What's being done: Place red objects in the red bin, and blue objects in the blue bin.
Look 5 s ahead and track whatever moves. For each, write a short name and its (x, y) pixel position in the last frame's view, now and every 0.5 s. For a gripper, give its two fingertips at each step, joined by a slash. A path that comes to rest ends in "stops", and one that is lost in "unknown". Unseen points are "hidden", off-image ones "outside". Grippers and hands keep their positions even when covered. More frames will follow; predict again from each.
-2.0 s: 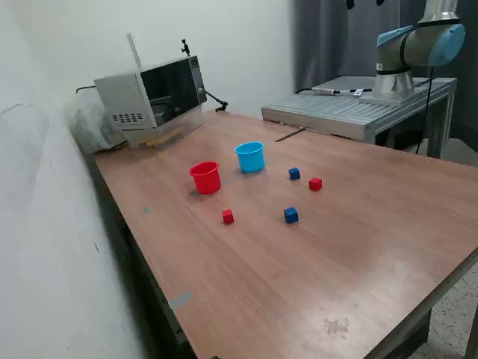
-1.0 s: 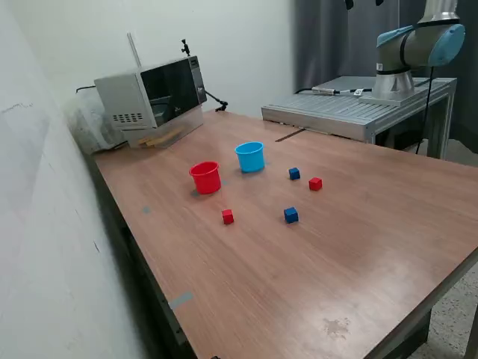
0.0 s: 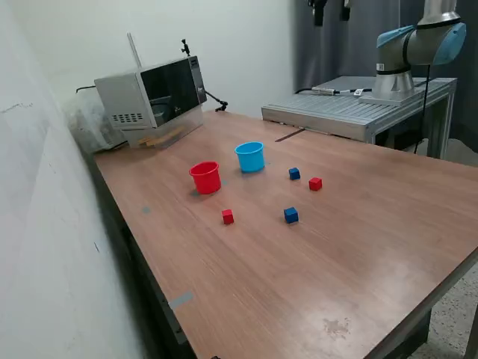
gripper: (319, 23)/(344, 17) (319, 110)/(338, 116) (307, 140)/(322, 149) (294, 152)/(306, 164) (286, 156)/(295, 169) (286, 158)/(296, 170) (294, 168)/(294, 168) (296, 168)/(296, 168) (289, 157)/(300, 169) (291, 158)/(302, 169) (294, 160)/(306, 172)

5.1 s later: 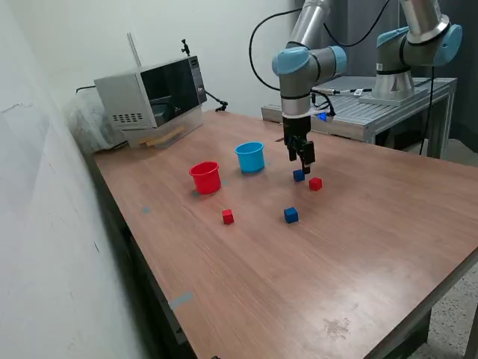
blue cube: (299, 176) (298, 175) (292, 165) (270, 141) (255, 142) (246, 141) (246, 140) hidden hidden hidden hidden
gripper: (294, 161)/(306, 173) (299, 172)/(299, 172) (295, 162)/(295, 162) (266, 135)/(266, 135) (250, 136)/(250, 136) (246, 141)/(246, 141) (245, 136)/(249, 142) (269, 125)/(286, 131) (295, 139)/(320, 142) (307, 159)/(334, 163) (313, 170)/(341, 175)

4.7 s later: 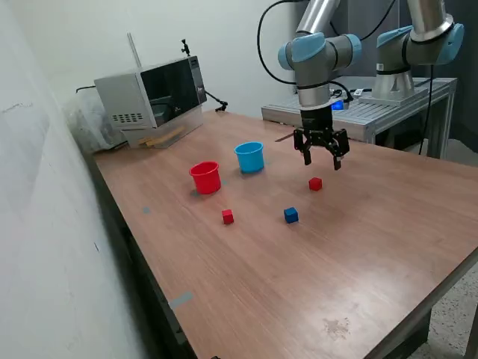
red cube: (315, 184) (315, 184) (315, 184) (317, 185) (278, 156) (241, 134) (212, 143) (207, 151) (202, 157) hidden hidden
gripper: (310, 164)/(337, 168) (313, 174)/(341, 178) (312, 179)/(339, 184) (321, 186)/(321, 186) (301, 168)/(301, 168) (233, 130)/(233, 130) (214, 148)/(214, 148) (209, 155)/(209, 155) (202, 158)/(202, 158) (202, 160)/(202, 160) (203, 138)/(212, 147)

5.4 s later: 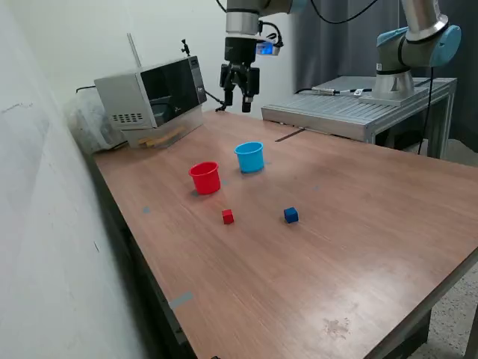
red cube: (228, 216) (228, 216) (228, 216) (228, 216) (228, 216) (226, 214) (224, 209) (218, 183) (206, 157) (197, 146) (201, 160)
gripper: (230, 105)/(247, 111) (245, 118)/(259, 125) (249, 183)/(260, 198) (236, 194)/(245, 209) (230, 199)/(238, 215) (226, 203)/(233, 220) (228, 215)/(228, 215) (218, 183)/(218, 183) (202, 136)/(202, 136) (200, 150)/(200, 150) (202, 162)/(202, 162)

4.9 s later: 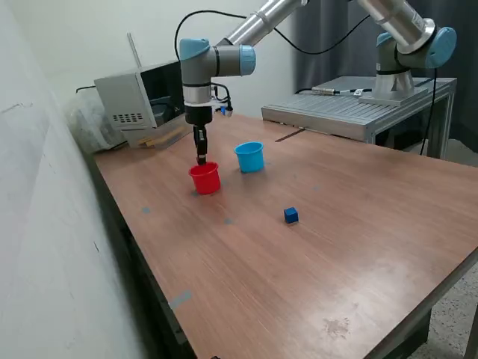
gripper: (202, 162)/(202, 162) (201, 162)/(201, 162) (199, 155)/(201, 162) (203, 115)/(209, 124) (237, 79)/(247, 84) (286, 53)/(304, 55) (309, 54)/(329, 54) (295, 136)/(313, 148) (291, 186)/(307, 204) (282, 196)/(296, 215) (275, 196)/(288, 214)

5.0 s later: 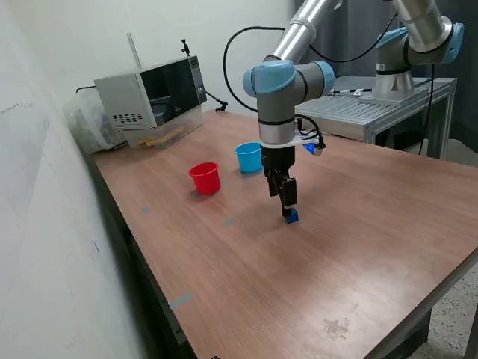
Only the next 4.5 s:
blue cube: (291, 215) (291, 215) (291, 215) (291, 215) (292, 214) (294, 179) (281, 117) (256, 105) (247, 130) (246, 136)
gripper: (275, 196)/(288, 214) (278, 196)/(291, 215) (280, 197)/(295, 215) (289, 206)/(294, 213) (295, 212)/(295, 212) (296, 184)/(296, 184) (287, 110)/(287, 110) (259, 105)/(259, 105) (249, 130)/(249, 130) (248, 136)/(248, 136)

